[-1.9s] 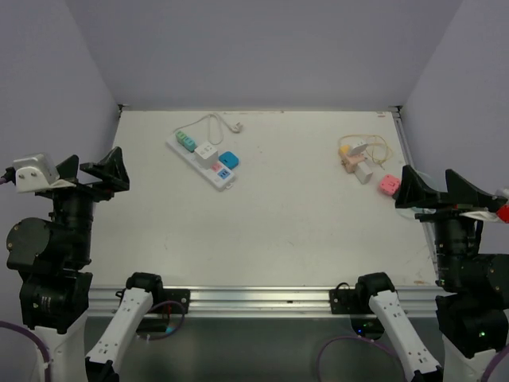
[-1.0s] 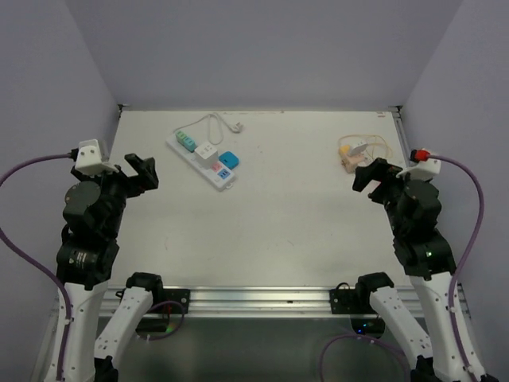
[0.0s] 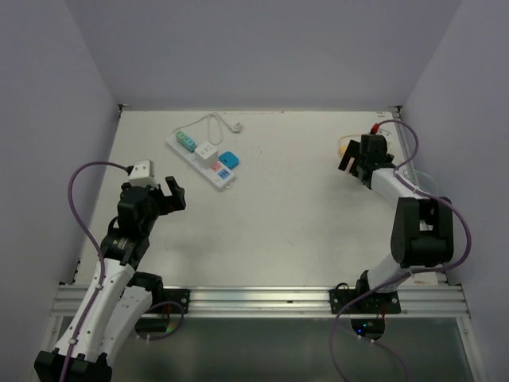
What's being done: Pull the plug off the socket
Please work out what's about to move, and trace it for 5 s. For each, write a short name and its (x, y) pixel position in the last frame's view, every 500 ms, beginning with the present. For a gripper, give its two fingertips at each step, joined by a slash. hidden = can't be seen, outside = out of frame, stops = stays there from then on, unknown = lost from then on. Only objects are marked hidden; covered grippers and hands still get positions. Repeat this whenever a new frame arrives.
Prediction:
beige cube socket: (352, 162) (352, 162) hidden (343, 161) (311, 175) (264, 202) (249, 212) (241, 216) stops
white block charger: hidden (362, 173) (349, 173) (347, 175) (317, 188) (276, 214) (260, 223) (252, 227) (249, 229) stops
flat white plug adapter: hidden hidden hidden hidden hidden (269, 188) (256, 198) (249, 201) stops
yellow charger with cable: (345, 150) hidden hidden hidden hidden (258, 188) (242, 199) (234, 202) stops
robot's left gripper: (155, 193)/(183, 189) (154, 193)/(182, 189) (154, 193)/(183, 189) (155, 194)/(183, 190) (157, 194)/(185, 191) (177, 200)/(201, 196) (210, 217)/(226, 209) (224, 222)/(240, 212) (228, 224)/(244, 213) (229, 220)/(244, 209) (232, 218)/(243, 210)
robot's right gripper: (346, 165)/(371, 174) (343, 160)/(368, 164) (338, 164)/(354, 167) (344, 171)/(352, 173) (311, 186)/(319, 186) (270, 214)/(276, 210) (254, 226)/(261, 222) (248, 226)/(254, 223) (245, 228)/(251, 225) stops

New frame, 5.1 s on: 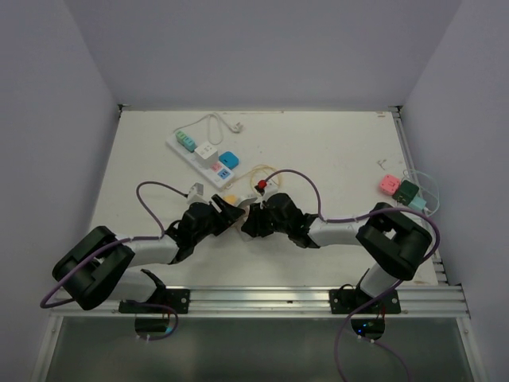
beige cube socket: (238, 217) (239, 216) (239, 213) (233, 189) (229, 187) (232, 199) (230, 219) stops
white block charger: (247, 231) (247, 231) (249, 232) (253, 235) (273, 233) (306, 205) (311, 183) (319, 181) hidden (319, 181) (319, 181)
flat white plug adapter: (247, 201) (249, 202) (250, 200) (242, 176) (238, 173) (243, 188) (243, 211) (244, 214) stops
yellow charger with cable: (231, 201) (233, 200) (233, 197) (223, 177) (219, 173) (224, 183) (226, 203) (227, 206) stops
robot's left gripper: (232, 218)/(243, 210) (232, 220)/(242, 212) (234, 215)/(244, 206) (224, 192)/(233, 182) (220, 187)/(230, 178) (222, 204)/(234, 199) (220, 220)/(232, 216) (221, 222)/(233, 218) stops
robot's right gripper: (242, 228)/(248, 226) (242, 232)/(249, 230) (244, 230)/(251, 228) (245, 237)/(252, 235) (263, 231)/(270, 229) (301, 196)/(309, 196) (304, 177)/(311, 178) (311, 174)/(329, 182) (287, 188)/(307, 184) (256, 229)/(269, 209) (246, 229)/(257, 211)

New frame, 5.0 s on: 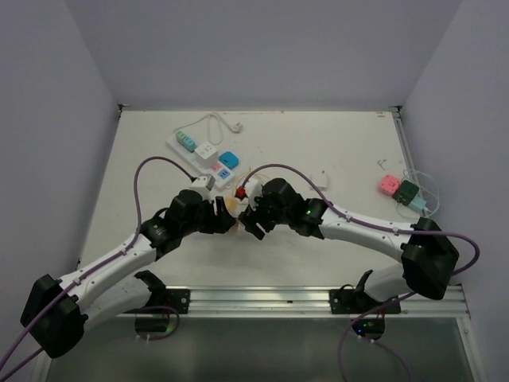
beige cube socket: (228, 221) (224, 221) (214, 218) (210, 217) (211, 215) (214, 216) (218, 217) (224, 217) (228, 218) stops
flat white plug adapter: (243, 216) (244, 215) (251, 219) (270, 208) (292, 188) (288, 180) (288, 180) (289, 179) hidden hidden hidden
yellow charger with cable: (230, 205) (226, 204) (217, 201) (213, 200) (215, 197) (219, 197) (223, 198) (229, 199) (235, 200) stops
robot's left gripper: (219, 219)/(234, 220) (216, 217)/(231, 219) (207, 214)/(223, 215) (200, 214)/(217, 215) (202, 209)/(218, 213) (205, 210)/(220, 215) (208, 210)/(223, 216) (215, 210)/(229, 217) stops
robot's right gripper: (246, 228)/(256, 211) (247, 223)/(249, 219) (258, 225)/(260, 222) (274, 215)/(277, 213) (291, 192)/(295, 192) (283, 183)/(286, 185) (286, 181)/(303, 191) (277, 185)/(294, 191) (244, 198)/(259, 202) (228, 201)/(241, 205) (230, 197)/(237, 200)

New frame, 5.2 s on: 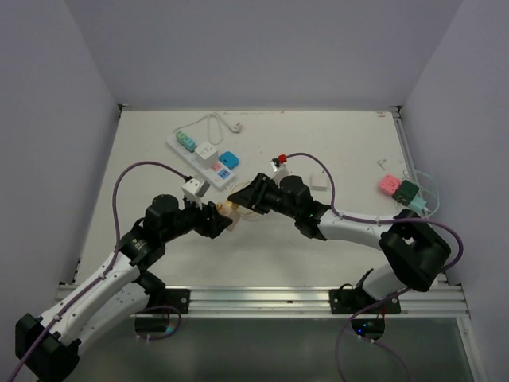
beige cube socket: (228, 218) (233, 215) (229, 229) (212, 213) (208, 211) (204, 208) (201, 207) (197, 206) (191, 205) hidden hidden
yellow charger with cable: (234, 202) (243, 193) (279, 166) hidden hidden (354, 176) (348, 177) (341, 178) stops
robot's left gripper: (219, 211)/(232, 220) (224, 211)/(236, 219) (219, 225)/(232, 231) (200, 209)/(216, 214) (192, 206)/(209, 208) (191, 206)/(208, 208) (189, 205)/(206, 208) (186, 204)/(203, 206) (173, 205)/(191, 203) (146, 188)/(163, 183) (136, 188)/(152, 185)
robot's right gripper: (231, 197)/(238, 200) (242, 183)/(250, 185) (280, 159)/(291, 161) (336, 153)/(349, 157) (350, 137)/(364, 141) (349, 165)/(361, 169) (338, 174)/(349, 176) (330, 173)/(354, 178) (332, 158)/(358, 165) (325, 177)/(348, 184) (324, 177)/(347, 184)

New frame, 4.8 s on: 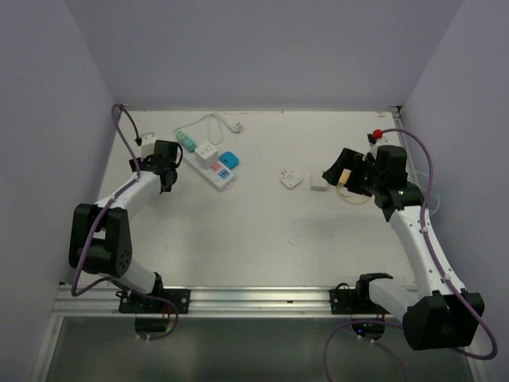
robot's left gripper: (138, 184)/(154, 179) (136, 190)/(152, 188) (140, 189)/(163, 187) (142, 168)/(170, 161) (157, 184)/(185, 180) (162, 183)/(190, 179) (165, 183)/(192, 181) stops
robot's right gripper: (324, 175)/(348, 182) (324, 177)/(347, 184) (324, 177)/(347, 184) (334, 181)/(360, 190) (369, 168)/(397, 182) (397, 173)/(419, 192) (399, 180)/(417, 198) (400, 188)/(411, 199) (402, 190)/(402, 190) (394, 178)/(405, 188) (406, 174)/(425, 195)

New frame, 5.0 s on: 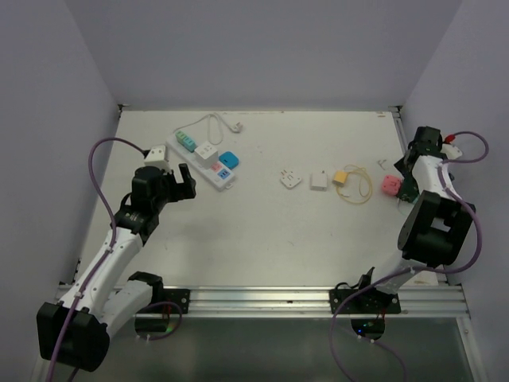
pink plug adapter: (391, 185) (391, 185) (391, 185) (389, 184) (382, 181) (369, 177) (336, 162) (289, 175) (271, 199) (253, 223) (247, 223)
dark green cube socket: (408, 191) (408, 191) (408, 191) (405, 190) (398, 189) (385, 184) (354, 163) (307, 170) (288, 192) (269, 214) (266, 217)
teal charger with cable: (420, 201) hidden hidden hidden (409, 201) (396, 194) (387, 173) hidden hidden (278, 218) (278, 218)
robot's left gripper: (167, 184)/(194, 181) (170, 187)/(196, 184) (171, 186)/(197, 184) (172, 186)/(198, 184) (172, 186)/(199, 184) (172, 185)/(198, 183) (172, 185)/(198, 183) (179, 185)/(205, 184) (191, 197)/(213, 196) (218, 223)/(234, 218) (234, 229)/(247, 225)
robot's right gripper: (406, 174)/(425, 195) (401, 179)/(419, 198) (403, 175)/(423, 192) (403, 179)/(417, 190) (396, 178)/(409, 189) (382, 171)/(396, 181) (354, 138)/(370, 144) (280, 167)/(297, 163) (248, 211)/(261, 201) (251, 212)/(267, 207) (253, 207)/(271, 206)

